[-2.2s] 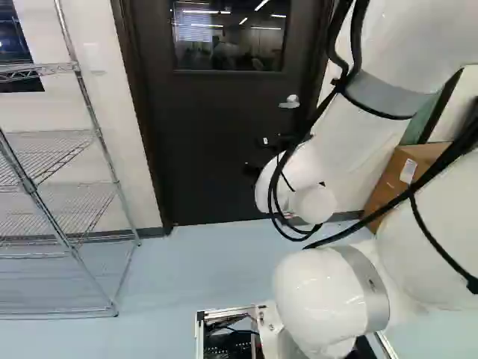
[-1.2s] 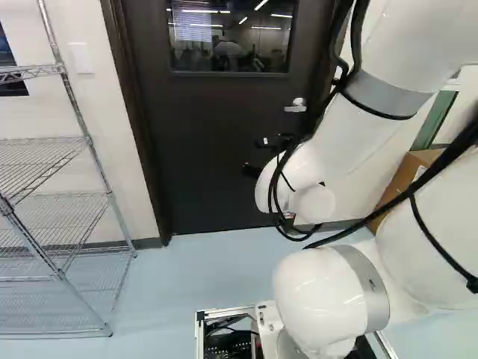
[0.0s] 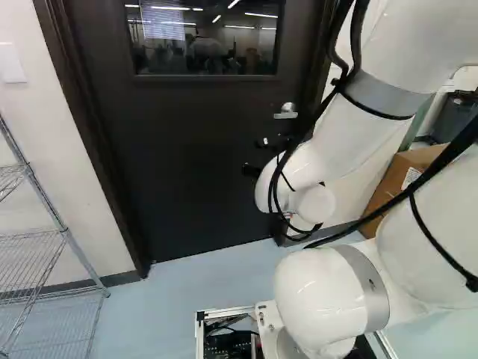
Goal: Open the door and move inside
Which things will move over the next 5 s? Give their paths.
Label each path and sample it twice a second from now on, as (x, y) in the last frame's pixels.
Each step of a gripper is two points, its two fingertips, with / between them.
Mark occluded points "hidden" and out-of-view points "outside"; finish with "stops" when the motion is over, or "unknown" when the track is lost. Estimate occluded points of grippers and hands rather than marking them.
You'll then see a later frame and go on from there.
robot's right gripper: (247, 163)/(280, 161) (247, 161)/(279, 160) (246, 155)/(278, 153) (246, 144)/(278, 143) (246, 134)/(278, 133) (246, 122)/(278, 122) (246, 111)/(278, 110) (251, 102)/(282, 99) (255, 102)/(286, 98) (252, 106)/(282, 101) (251, 114)/(280, 110)

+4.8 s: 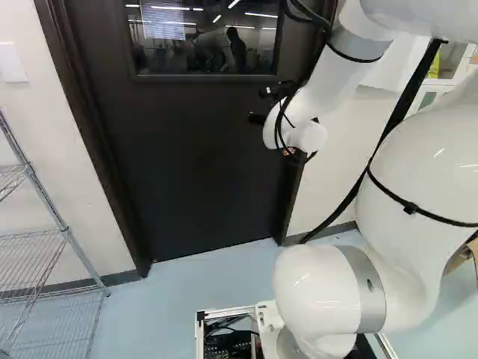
dark door with window and lever handle: (200, 114) (200, 114) (199, 114) (198, 113) (198, 112) (197, 111) (195, 110) (193, 109) (191, 108) stops
robot's right gripper: (252, 111)/(281, 107) (251, 119)/(279, 115) (252, 125)/(279, 121) (252, 128)/(277, 125) (248, 126)/(273, 122) (243, 124)/(267, 120) (236, 122)/(259, 117) (231, 120)/(253, 115) (234, 118)/(257, 116) (237, 117)/(260, 117) (233, 116)/(256, 116)

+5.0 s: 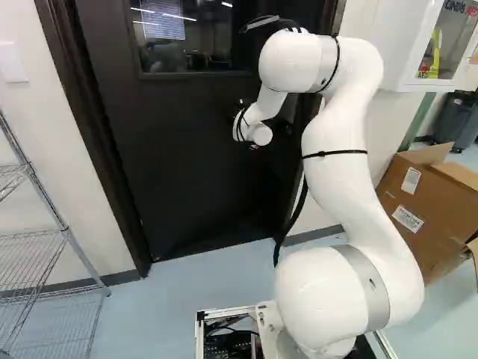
robot's right gripper: (233, 116)/(256, 116) (227, 115)/(249, 114) (221, 113)/(242, 112) (222, 112)/(244, 112) (232, 113)/(253, 114) (235, 115)/(257, 117) (236, 119)/(259, 120) (238, 122)/(262, 123) (237, 127)/(263, 126) (237, 134)/(264, 133) (240, 141)/(267, 139)

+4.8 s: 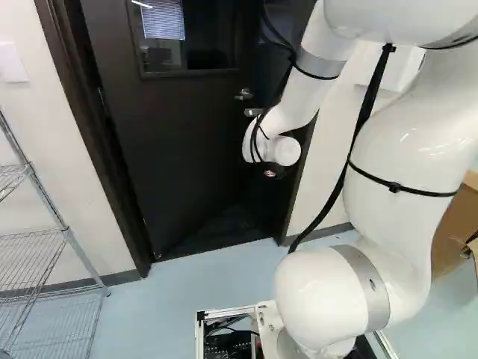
dark door with window and lever handle: (181, 103) (181, 103) (181, 103) (181, 107) (181, 110) (175, 115) (166, 120) stops

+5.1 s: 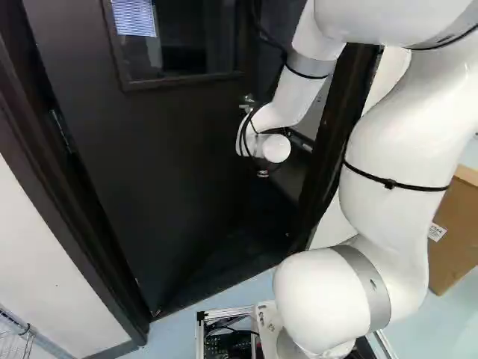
dark door with window and lever handle: (166, 121) (166, 121) (166, 121) (166, 121) (166, 121) (164, 121) (158, 120) (153, 119) (146, 118) (140, 117) (137, 117)
robot's right gripper: (242, 140)/(269, 143) (241, 137)/(267, 141) (238, 134)/(264, 139) (233, 132)/(258, 137) (228, 130)/(252, 135) (221, 129)/(245, 134) (215, 128)/(239, 133) (207, 127)/(230, 132) (199, 125)/(222, 129) (190, 124)/(213, 129) (181, 123)/(204, 128)

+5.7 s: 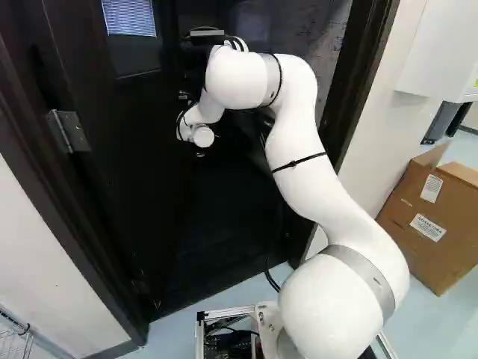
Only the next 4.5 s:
robot's right gripper: (188, 124)/(211, 129) (194, 126)/(217, 130) (197, 127)/(222, 130) (199, 130)/(225, 130) (200, 134)/(226, 131) (203, 138)/(230, 135) (210, 142)/(238, 139) (216, 143)/(245, 140) stops

